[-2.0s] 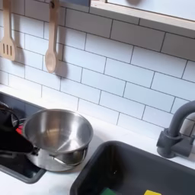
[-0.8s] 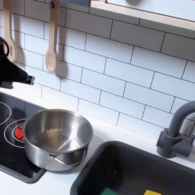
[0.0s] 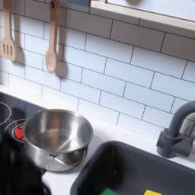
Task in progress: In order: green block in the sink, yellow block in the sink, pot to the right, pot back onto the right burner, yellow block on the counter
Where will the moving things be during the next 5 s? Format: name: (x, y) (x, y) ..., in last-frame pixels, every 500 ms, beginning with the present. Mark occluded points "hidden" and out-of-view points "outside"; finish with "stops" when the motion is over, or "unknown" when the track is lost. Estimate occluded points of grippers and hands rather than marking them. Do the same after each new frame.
gripper: outside outside outside outside outside (7, 177) outside outside (1, 69) outside outside

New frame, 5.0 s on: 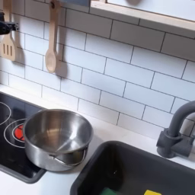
gripper: outside outside (11, 3) outside outside outside (33, 4) (24, 50) (17, 96) (12, 151) outside

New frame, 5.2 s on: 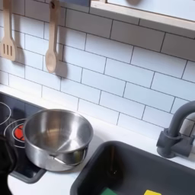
steel pot: (58, 140) (58, 140) (58, 140) (58, 140) (58, 140) (58, 140) (58, 140) (58, 140) (58, 140) (57, 140) (43, 136)
gripper: outside outside outside outside (7, 181) (19, 150) (42, 129) (48, 128) (52, 135) (50, 130) (36, 119)

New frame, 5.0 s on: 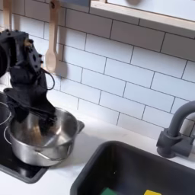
steel pot: (43, 136) (30, 132) (24, 131) stops
gripper: (36, 119) (20, 114) (14, 112) (24, 108) (38, 110) (73, 127) (96, 136) (101, 140) (101, 141) (104, 143) (121, 154)

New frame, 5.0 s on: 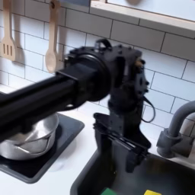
gripper: (121, 154) (145, 166) (156, 174) (162, 184) outside outside outside outside outside outside outside

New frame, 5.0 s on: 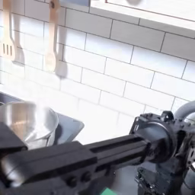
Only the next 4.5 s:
yellow block: hidden hidden (145, 186) (122, 172) (84, 154) (72, 152) (69, 157) (66, 161) stops
gripper: outside outside (151, 184) (127, 164) (88, 148) (73, 143) (65, 151) (66, 151) (68, 143) (81, 139)

